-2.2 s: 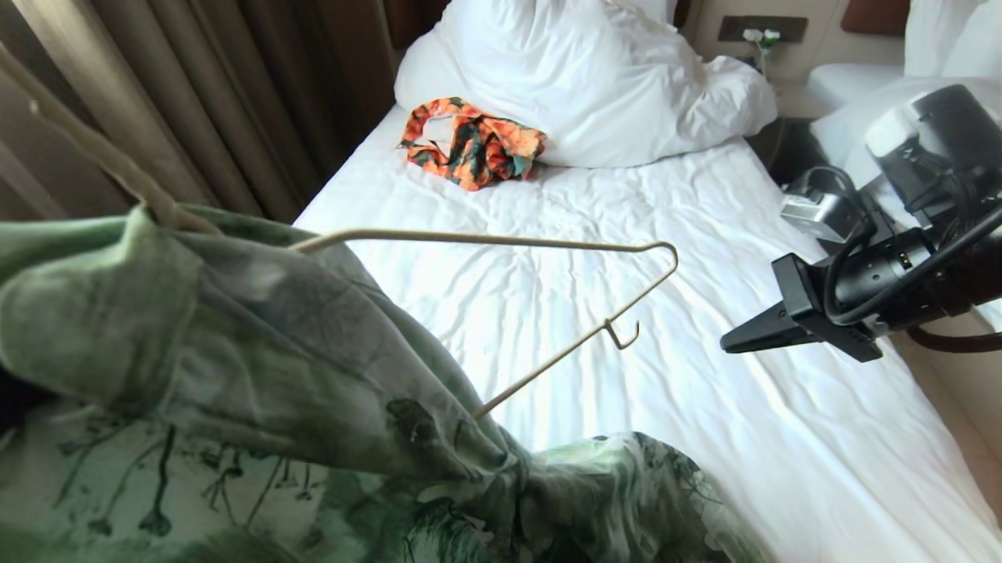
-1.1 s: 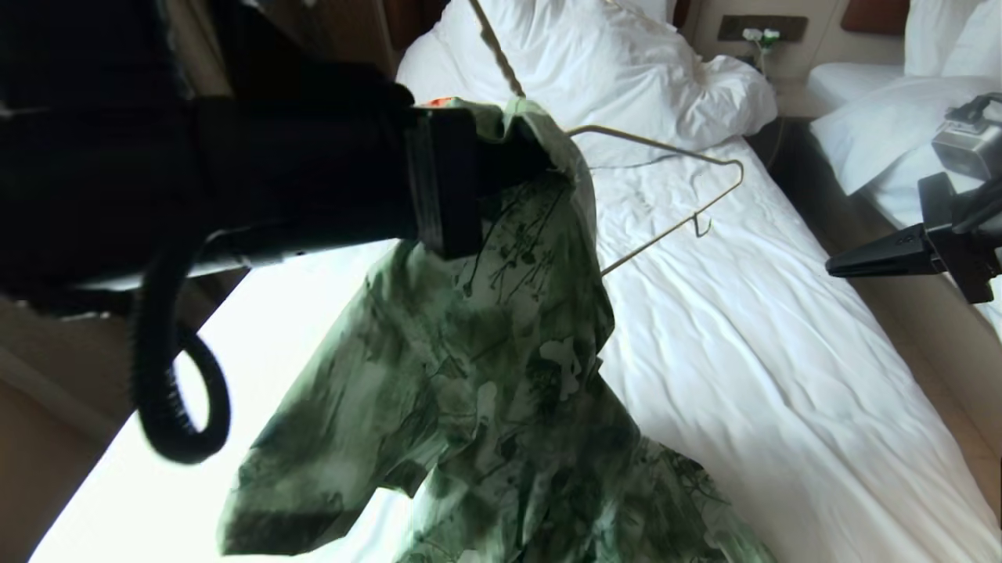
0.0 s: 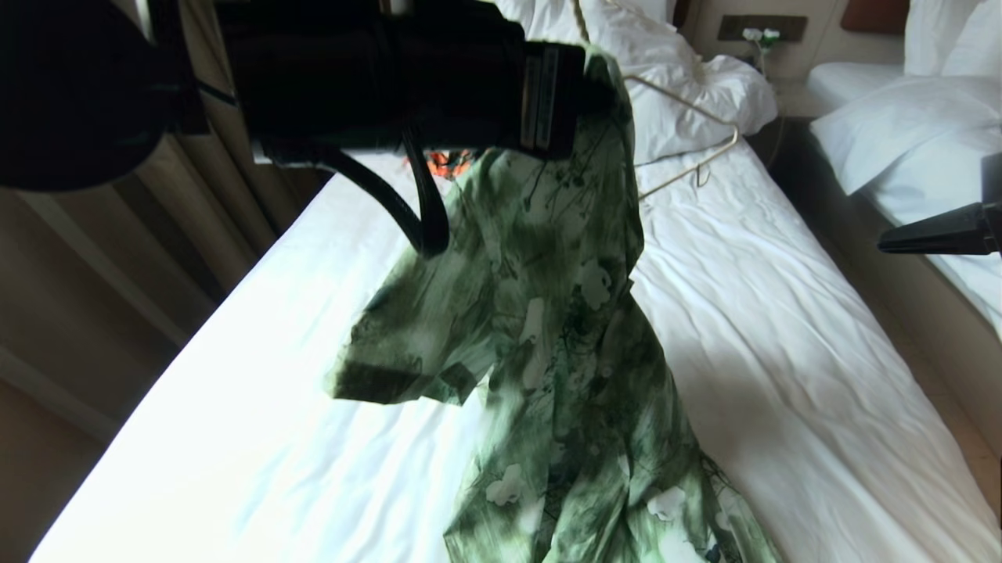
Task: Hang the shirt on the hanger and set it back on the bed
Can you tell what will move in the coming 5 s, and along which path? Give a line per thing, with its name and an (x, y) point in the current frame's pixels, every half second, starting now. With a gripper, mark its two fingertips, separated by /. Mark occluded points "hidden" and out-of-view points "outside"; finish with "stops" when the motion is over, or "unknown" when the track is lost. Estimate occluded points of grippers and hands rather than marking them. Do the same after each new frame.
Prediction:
green floral shirt: (545, 344) (548, 432) (540, 454) (527, 457) (514, 460) stops
beige wire hanger: (592, 125) (560, 276) (509, 310) (481, 321) (453, 333) (441, 338) stops
robot's left gripper: (600, 97)/(605, 98) (566, 282)/(571, 284) (507, 316)/(511, 318) (453, 335)/(456, 337) (434, 341)/(438, 343) stops
robot's right gripper: (864, 235)/(865, 236) (813, 272)/(814, 273) (732, 309)/(733, 309) (652, 307)/(653, 308) (582, 325)/(608, 337) (544, 330)/(587, 348) (517, 331)/(569, 345) (528, 341)/(555, 348) (544, 338)/(545, 338) (579, 326)/(580, 327) (551, 332)/(567, 335)

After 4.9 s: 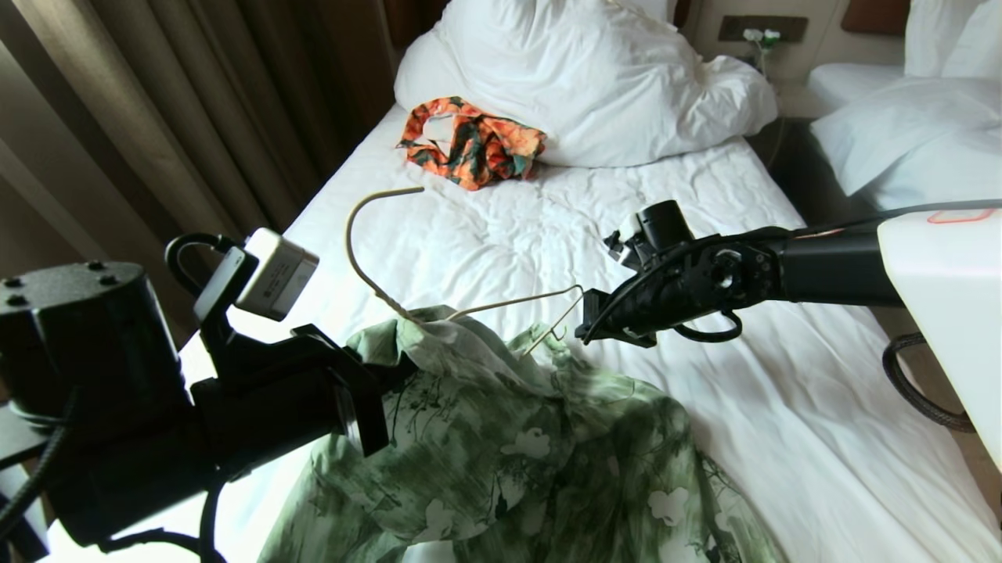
green floral shirt: (510, 461) (510, 461) (509, 461) (509, 461) (512, 461) (523, 458) (529, 455) (530, 454) (532, 454) (544, 446) (569, 429)
beige wire hanger: (443, 335) (443, 335) (443, 336) (446, 335) (446, 336) (455, 341) (461, 337) (466, 340) (470, 342) (490, 341) (527, 334)
robot's left gripper: (435, 339)/(439, 341) (439, 344)/(442, 346) (439, 342)/(443, 344) (439, 341)/(443, 343) (439, 342)/(443, 344) (446, 349)/(449, 351) (443, 340)/(447, 342) (432, 348)/(436, 350) (447, 355)/(451, 358) (463, 362)/(467, 364) (490, 374)/(494, 377)
robot's right gripper: (565, 332)/(570, 334) (523, 334)/(559, 338) (507, 343)/(543, 345) (525, 342)/(526, 342) (553, 328)/(554, 328) (584, 305)/(585, 305) (606, 297)/(607, 297) (618, 293)/(619, 293) (619, 276)/(620, 277) (623, 250)/(624, 250) (610, 223)/(611, 224)

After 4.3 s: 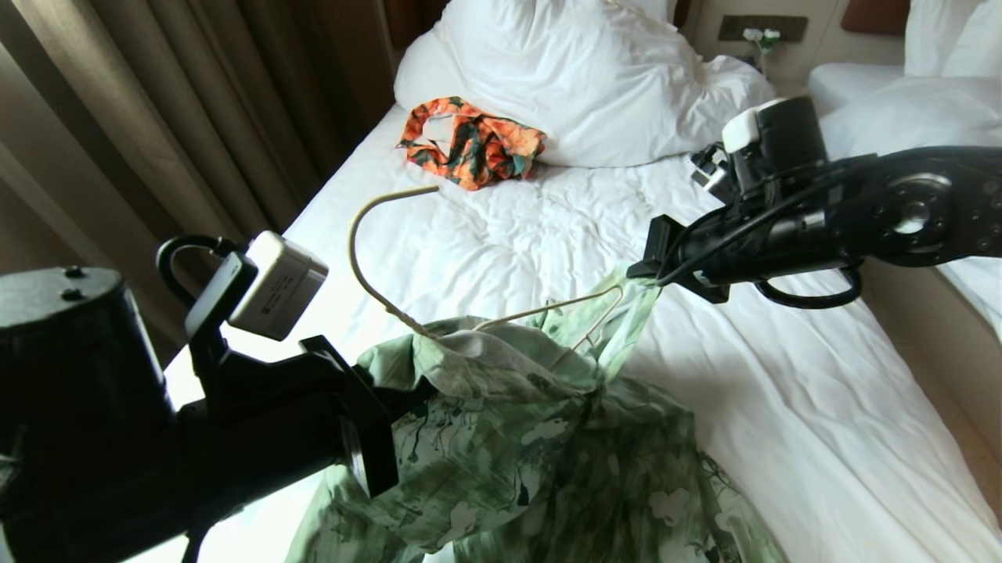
green floral shirt: (532, 454) (557, 437) (583, 420) (616, 402) (668, 388) (668, 400) (658, 405) (670, 402) (676, 399) (674, 388) (682, 387)
beige wire hanger: (473, 344) (510, 337) (547, 331) (592, 319) (647, 306) (628, 336) (605, 327) (624, 281) (648, 251) (667, 213) (691, 209)
robot's left gripper: (456, 356)/(460, 359) (477, 375)/(482, 378) (511, 366)/(516, 369) (597, 341)/(603, 344) (656, 315)/(662, 317) (614, 352)/(619, 354) (590, 338)/(595, 340) (612, 275)/(617, 277) (648, 244)/(654, 245) (678, 217)/(684, 217) (694, 194)/(701, 194)
robot's right gripper: (619, 269)/(620, 269) (620, 236)/(621, 236) (604, 192)/(605, 193) (642, 120)/(643, 121) (689, 121)/(690, 121) (713, 151)/(713, 152) (702, 160)/(703, 161) (717, 208)/(717, 208) (702, 245)/(702, 245) (713, 311)/(717, 300) (803, 325)/(792, 284)

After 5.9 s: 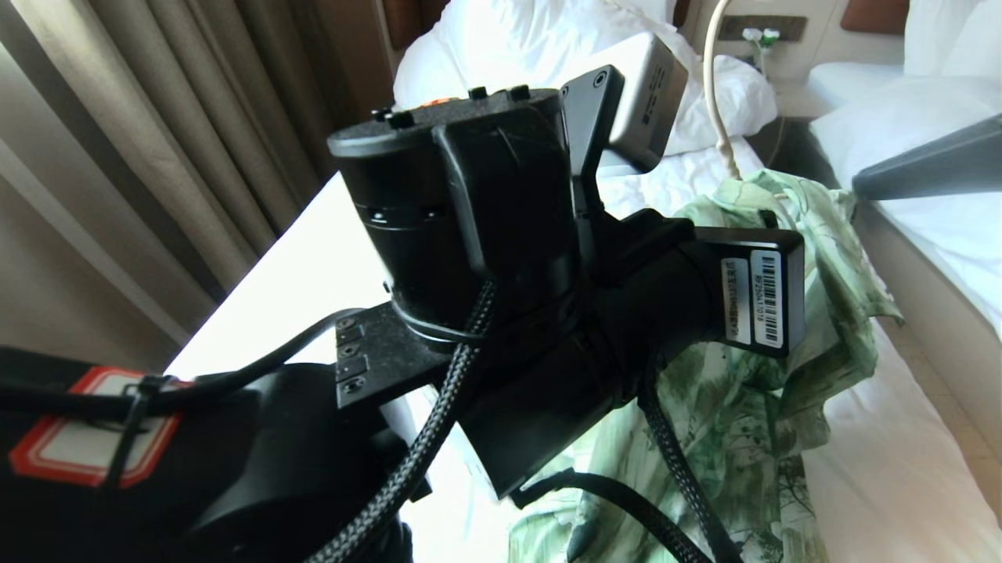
green floral shirt: (701, 391) (708, 391) (711, 388) (703, 384) (677, 383) (622, 390) (612, 388) (614, 382) (609, 354) (606, 330) (609, 317)
beige wire hanger: (723, 206) (726, 203) (717, 194) (701, 183) (690, 192) (674, 203) (670, 201) (676, 195) (688, 163) (697, 129) (708, 113)
robot's left gripper: (749, 219)/(758, 219) (755, 219)/(763, 219) (748, 216)/(757, 217) (741, 208)/(750, 208) (686, 237)/(799, 250) (561, 249)/(706, 282) (361, 175)/(405, 164) (219, 218)/(219, 218) (201, 255)/(201, 255) (210, 276)/(211, 275) (206, 275)/(207, 275)
robot's right gripper: (855, 169)/(859, 162) (731, 145)/(776, 114) (666, 149)/(704, 123) (651, 133)/(654, 131) (649, 123)/(652, 121) (661, 100)/(664, 99) (668, 98)/(671, 96) (679, 111)/(682, 109) (709, 75)/(712, 74) (714, 10)/(717, 9) outside

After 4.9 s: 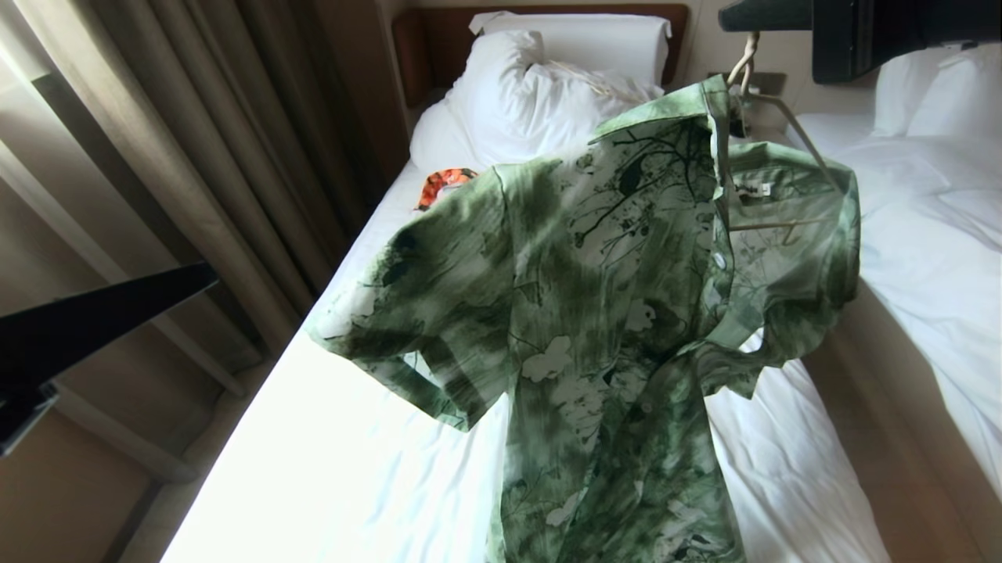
green floral shirt: (604, 321) (621, 309) (622, 306) (616, 309) (612, 312) (613, 313) (621, 314) (622, 310) (614, 310) (619, 310) (637, 312)
beige wire hanger: (701, 116) (725, 106) (726, 106) (717, 109) (710, 114) (713, 115) (726, 117) (743, 105) (749, 96) (756, 88) (771, 90)
robot's left gripper: (207, 274)/(208, 274) (206, 266)/(207, 266) (245, 249)/(246, 249) (263, 255)/(309, 271) (314, 283)/(386, 328) (348, 307)/(430, 372) (394, 298)/(446, 336) (396, 328)/(398, 330) (358, 327)/(360, 328) (352, 343)/(354, 343) (362, 359)/(364, 359)
robot's right gripper: outside outside outside outside outside outside (745, 1)/outside outside outside outside outside

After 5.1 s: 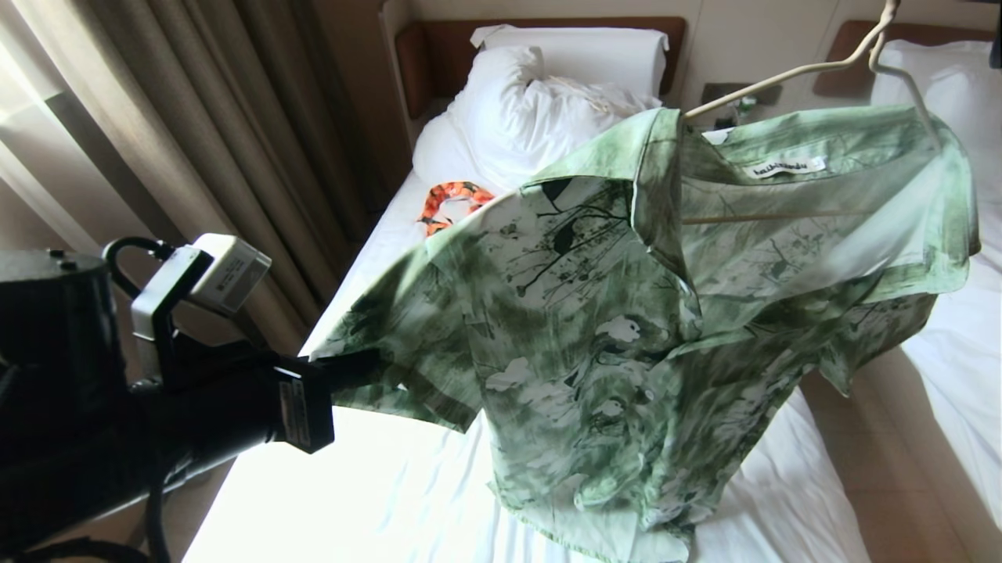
green floral shirt: (642, 313) (658, 312) (670, 305) (674, 269) (678, 232) (681, 203) (682, 203) (678, 211) (661, 226) (637, 237) (620, 246)
beige wire hanger: (775, 91) (782, 88) (787, 72) (797, 47) (807, 23) (814, 3) (814, 4) (794, 12) (747, 23) (695, 32) (658, 39)
robot's left gripper: (365, 354)/(367, 355) (339, 344)/(375, 354) (190, 360)/(249, 367) outside outside outside outside outside outside (282, 233)/(283, 233) (546, 184)/(562, 177)

